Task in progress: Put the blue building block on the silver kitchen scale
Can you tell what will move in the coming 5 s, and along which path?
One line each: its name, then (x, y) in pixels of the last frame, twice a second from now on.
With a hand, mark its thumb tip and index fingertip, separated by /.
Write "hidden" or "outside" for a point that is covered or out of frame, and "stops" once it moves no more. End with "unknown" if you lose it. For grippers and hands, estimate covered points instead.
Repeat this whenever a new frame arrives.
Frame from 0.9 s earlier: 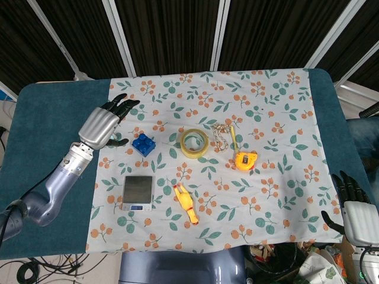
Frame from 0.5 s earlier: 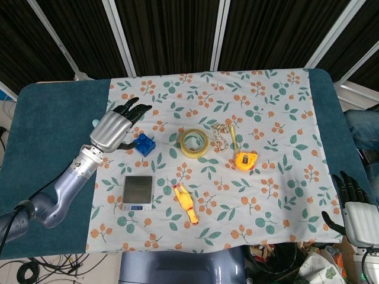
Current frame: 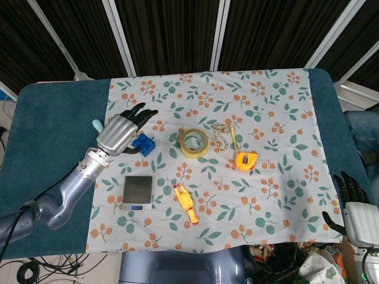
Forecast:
left robot hand: (141, 149)/(158, 111) (121, 173)/(135, 145) (104, 212)/(120, 187) (104, 232)/(120, 207) (108, 229)/(124, 206) (108, 231)/(124, 208) (107, 231)/(124, 209) (108, 230)/(124, 208) stops

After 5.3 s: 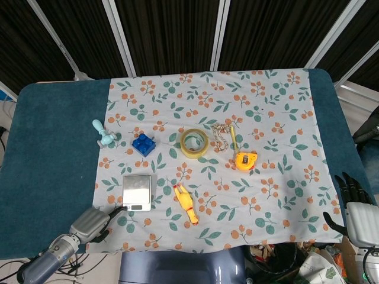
blue building block: (143, 145) (143, 145) (143, 145) (143, 145) (143, 145) (143, 145) (138, 147) (131, 161) (130, 182) (134, 189) (134, 189)
left robot hand: (109, 231)/(127, 208) (107, 224)/(122, 198) (117, 201)/(127, 161) (129, 163)/(135, 125) (139, 157)/(147, 122) (141, 161)/(150, 132) (139, 158)/(146, 137) (131, 173)/(140, 150) (128, 194)/(141, 171) (131, 200)/(147, 175) (128, 193)/(145, 158)

